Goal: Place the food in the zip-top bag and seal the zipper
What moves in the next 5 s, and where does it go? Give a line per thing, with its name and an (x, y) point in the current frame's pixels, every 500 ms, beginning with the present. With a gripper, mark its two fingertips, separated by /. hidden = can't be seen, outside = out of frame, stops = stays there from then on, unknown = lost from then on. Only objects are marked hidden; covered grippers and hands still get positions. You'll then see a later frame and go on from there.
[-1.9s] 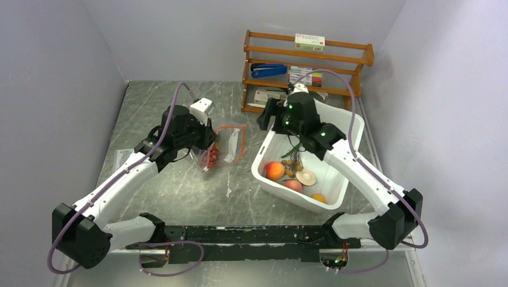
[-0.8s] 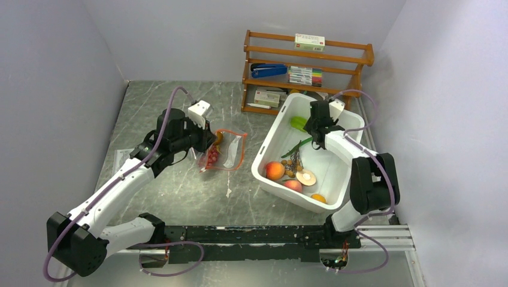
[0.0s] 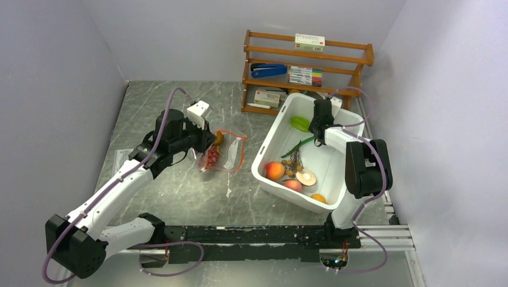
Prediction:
garlic bulb: hidden hidden hidden hidden hidden hidden (271, 121) (254, 132) (226, 151) (216, 161) (218, 160)
robot's right gripper: (315, 127)/(321, 129) (316, 125)/(321, 127) (316, 125)/(321, 127) (315, 127)/(321, 128) (318, 127)/(319, 128) (320, 129)/(321, 129) (298, 116)/(299, 116) (248, 139)/(249, 139) (233, 150)/(234, 149) (226, 145)/(234, 142) (241, 124)/(251, 122)

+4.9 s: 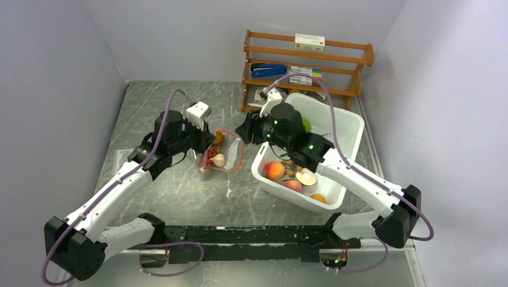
green star fruit: (300, 124) hidden (300, 124) hidden hidden hidden hidden hidden hidden (277, 122) (242, 144)
robot's right gripper: (237, 129)/(246, 127) (279, 113)/(290, 114) (297, 120)/(307, 116) (296, 122)/(305, 114) (295, 129)/(304, 118) (298, 131)/(307, 120) (299, 128)/(305, 121) (302, 127)/(308, 122) (303, 124)/(312, 119) (273, 129)/(280, 122) (239, 151)/(243, 141)

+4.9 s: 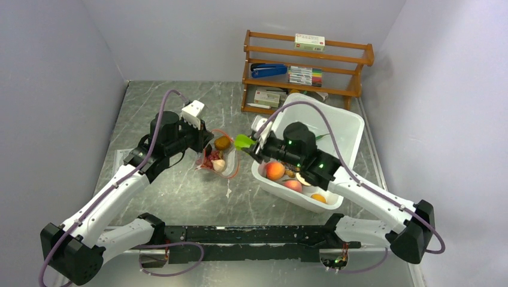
green star fruit: (245, 143) (222, 156) hidden hidden (225, 152) stops
robot's right gripper: (242, 147)/(247, 137) (221, 161)/(225, 151) (215, 158)/(219, 147) (214, 150)/(221, 137) (239, 127)/(248, 124) (293, 120)/(300, 125) (312, 132)/(317, 139) (308, 138)/(311, 145) (307, 137)/(310, 143) (308, 142)/(310, 146) (311, 143)/(312, 144)

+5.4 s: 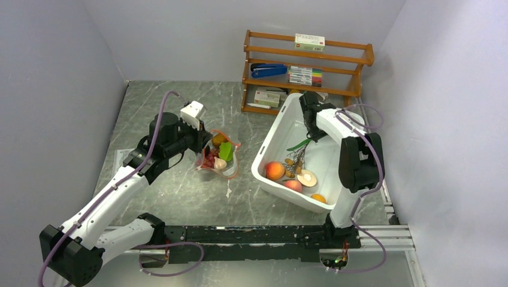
long green chili pepper: (310, 139) (304, 132) (285, 124) (266, 117) (238, 136) (225, 156) (219, 150) (220, 152) (223, 155) (225, 155) hidden
red grape bunch: (210, 157) (210, 157) (210, 157) (210, 158) (211, 159) (211, 161) (211, 162) (214, 163) (218, 164) (220, 163) hidden
round brown fruit: (219, 140) (219, 140) (219, 140) (219, 140) (220, 141) (221, 143) (221, 143) (226, 141) (230, 139) hidden hidden
robot's right gripper: (318, 137)/(319, 138) (320, 123)/(321, 125) (306, 102)/(308, 104) (267, 113)/(268, 112) (237, 138)/(238, 135) (224, 157)/(223, 154) (213, 155)/(212, 152) (224, 157)/(223, 154) (228, 153)/(227, 149) (225, 159)/(223, 148) (216, 168)/(213, 158)

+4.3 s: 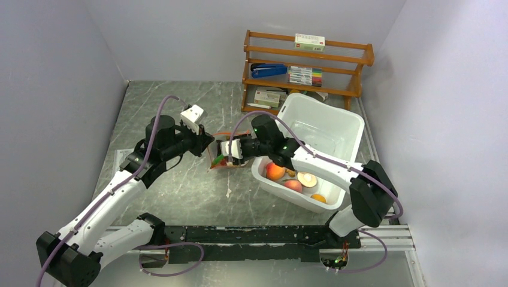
clear zip-top bag with orange zipper: (226, 151) (225, 152) (223, 154) (224, 153) (223, 152) (220, 150) (215, 148) (211, 146) (216, 156) (220, 163) (220, 163)
red grape bunch: (220, 163) hidden hidden hidden hidden hidden (210, 158) (207, 155) (208, 160) (209, 164) hidden
dark purple fruit: (221, 147) (221, 146) (221, 145) hidden hidden hidden (211, 146) (202, 147) (199, 150) (198, 151) hidden
robot's left gripper: (213, 137)/(214, 138) (216, 137)/(217, 137) (216, 136)/(217, 137) (212, 134)/(213, 134) (210, 133)/(212, 134) (210, 133)/(211, 134) (199, 125)/(201, 126) (202, 122)/(203, 122) (204, 116)/(205, 116) (205, 123)/(215, 125) (224, 155)/(240, 167)
robot's right gripper: (228, 154)/(227, 144) (220, 167)/(217, 157) (211, 160)/(211, 159) (217, 147)/(217, 146) (222, 156)/(220, 149) (219, 169)/(217, 152) (227, 143)/(248, 124) (262, 140)/(283, 142) (297, 154)/(309, 161) (300, 153)/(309, 159) (298, 149)/(308, 155)

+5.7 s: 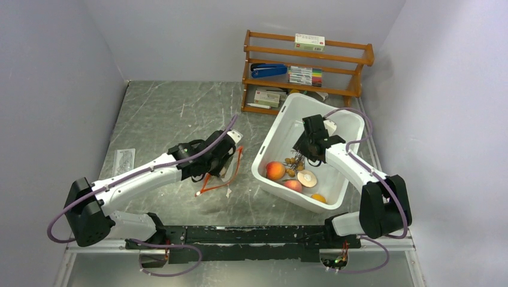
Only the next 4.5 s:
clear zip-top bag with orange zipper: (216, 164) (218, 153) (220, 152) (220, 151) (220, 150) (221, 149) (223, 150) (224, 151) (227, 152) (229, 152)
garlic bulb: hidden (220, 161) (221, 160) (221, 161) (222, 163) (226, 163) (229, 165) (229, 167) hidden hidden
green star fruit: hidden (225, 150) (225, 149) (226, 149) (227, 151) (229, 153) (232, 155) (233, 158) (234, 161) (234, 162)
long green chili pepper: hidden (224, 152) (226, 151) (226, 151) (226, 154) (228, 155) (230, 156) (231, 158) (231, 161) (233, 163)
bunch of brown longans on twigs: (295, 163) (295, 163) (295, 158) (297, 155) (299, 146) (298, 132) (263, 132) (235, 143) (230, 156) (229, 157)
red grape bunch: hidden (212, 166) (212, 163) (212, 161) (213, 159) (216, 158) (220, 159) (221, 160) stops
round brown fruit: hidden hidden (221, 146) (222, 144) (222, 143) (225, 143) (228, 145) (230, 147) (231, 149) hidden
robot's left gripper: (217, 164)/(219, 166) (216, 146)/(217, 146) (221, 141)/(222, 141) (222, 139)/(223, 140) (221, 135)/(222, 135) (223, 130)/(224, 131) stops
robot's right gripper: (297, 148)/(306, 154) (300, 155)/(307, 162) (300, 149)/(306, 154) (299, 145)/(304, 148) (304, 134)/(305, 135) (307, 114)/(308, 115) (257, 113)/(258, 112) (231, 129)/(232, 128) (225, 144)/(225, 143) (225, 147)/(226, 146)

